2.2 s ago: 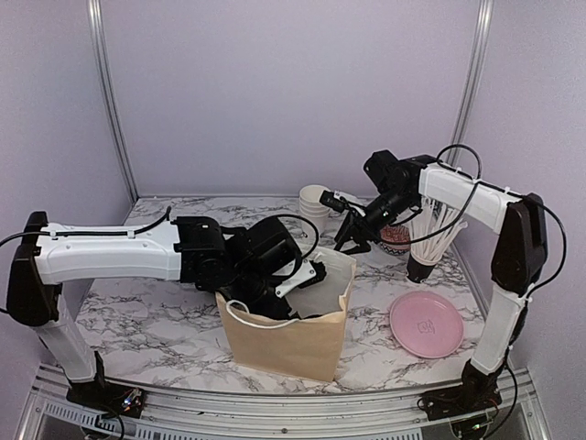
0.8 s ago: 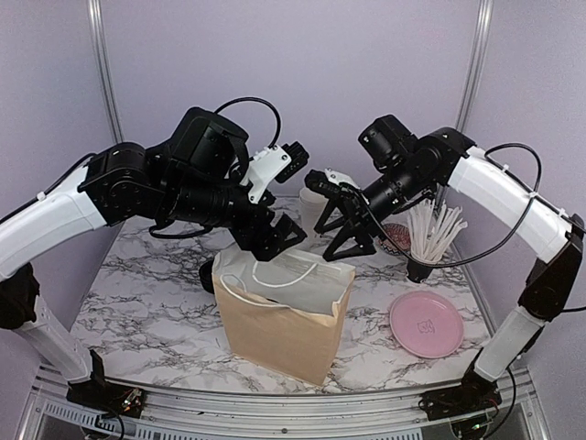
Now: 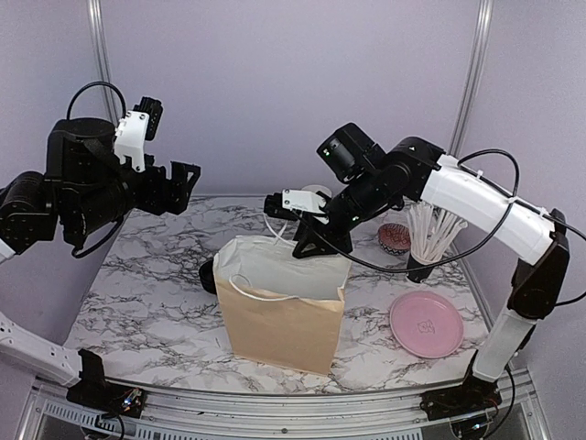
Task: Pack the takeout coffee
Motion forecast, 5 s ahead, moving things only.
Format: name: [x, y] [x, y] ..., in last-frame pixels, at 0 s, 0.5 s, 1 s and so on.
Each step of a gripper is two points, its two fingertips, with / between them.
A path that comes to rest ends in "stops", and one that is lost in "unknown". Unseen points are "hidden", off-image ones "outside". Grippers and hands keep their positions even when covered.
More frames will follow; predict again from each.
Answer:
brown paper bag: [282, 304] [280, 302] [295, 333] [293, 368] [283, 330] [287, 293] [281, 298] [284, 302] stops
coffee cup with black lid: hidden [265, 317] [269, 343] [266, 364] [264, 343] hidden hidden hidden hidden hidden hidden
coffee cup with black lid: hidden [312, 318] [318, 332] [318, 354] [318, 341] hidden hidden hidden hidden hidden hidden
cardboard cup carrier: hidden hidden [287, 339] [287, 355] [287, 344] hidden hidden hidden hidden hidden hidden
robot's left gripper: [153, 161]/[199, 171] [149, 160]/[196, 169] [140, 162]/[186, 169] [135, 158]/[182, 164] [144, 161]/[191, 169] [147, 168]/[193, 178] [162, 177]/[207, 191] [166, 174]/[209, 187] [164, 187]/[202, 196] stops
robot's right gripper: [295, 255]/[295, 245] [290, 247]/[290, 247] [299, 306]/[298, 305] [307, 353]/[306, 352] [298, 289]/[298, 289] [291, 232]/[291, 231] [292, 232]/[290, 224] [347, 218]/[345, 198] [418, 217]/[430, 205] [426, 226]/[438, 216] [431, 231]/[432, 231]

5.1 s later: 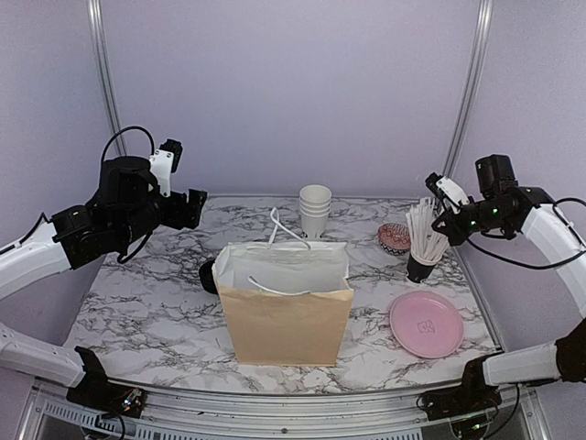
white wrapped straw: [433, 241] [435, 225] [387, 196] [330, 229] [272, 263] [249, 294] [247, 290] stops
white wrapped straw: [434, 242] [434, 242] [434, 242] [434, 242] [434, 242] [434, 242] [434, 242] [434, 242] [432, 242] [430, 242] [431, 209]
white wrapped straw: [427, 239] [427, 239] [427, 239] [427, 239] [427, 239] [427, 239] [427, 239] [427, 239] [427, 239] [427, 239] [380, 214]
robot's right gripper: [433, 226]/[433, 226] [443, 192]/[443, 191] [428, 160]/[428, 160] [380, 194]/[380, 194] [290, 230]/[290, 230] [274, 254]/[266, 235] [396, 173]/[400, 162] [448, 202]/[459, 194] [428, 228]/[436, 219] [430, 227]/[430, 227] [442, 180]/[442, 180]

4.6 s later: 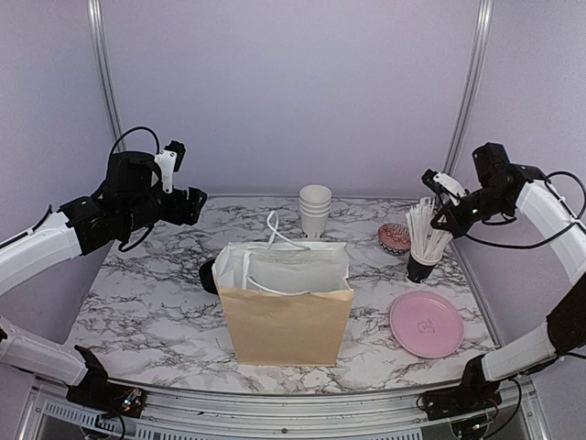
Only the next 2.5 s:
white wrapped straw: [429, 239] [432, 198] [409, 188] [381, 197] [331, 244] hidden
white wrapped straw: [427, 236] [363, 206] [342, 224] stops
robot's right gripper: [432, 224]/[432, 224] [448, 169]/[448, 168] [444, 152]/[444, 152] [438, 146]/[438, 145] [378, 196]/[378, 196] [310, 255]/[291, 233]

